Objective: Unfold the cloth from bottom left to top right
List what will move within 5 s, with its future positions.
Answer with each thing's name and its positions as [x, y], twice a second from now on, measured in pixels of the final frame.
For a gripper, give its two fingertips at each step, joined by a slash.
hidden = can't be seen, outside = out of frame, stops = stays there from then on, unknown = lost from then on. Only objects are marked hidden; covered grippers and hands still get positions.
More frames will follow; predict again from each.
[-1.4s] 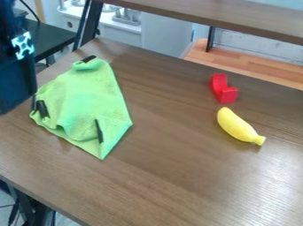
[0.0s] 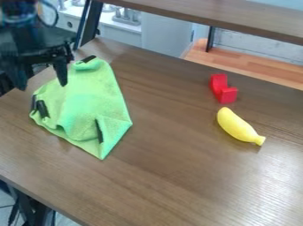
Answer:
black robot gripper: [22, 90]/[63, 86] [30, 100]/[67, 96] [22, 102]/[59, 99] [20, 108]/[55, 107] [27, 114]/[61, 117] [31, 115]/[59, 117] [42, 117]/[50, 117] [41, 117]/[49, 118] [34, 115]/[53, 116] [34, 115]/[53, 115] [38, 115]/[50, 116]

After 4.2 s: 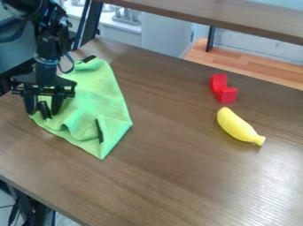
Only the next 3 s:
green cloth: [82, 107] [82, 107] [82, 107] [83, 106] [84, 107] [87, 103] [89, 100]
black robot gripper: [31, 114]/[54, 115] [35, 115]/[52, 115] [40, 116]/[49, 116] [55, 103]/[61, 103] [83, 88]/[89, 88] [112, 75]/[117, 76] [126, 64]/[131, 65]

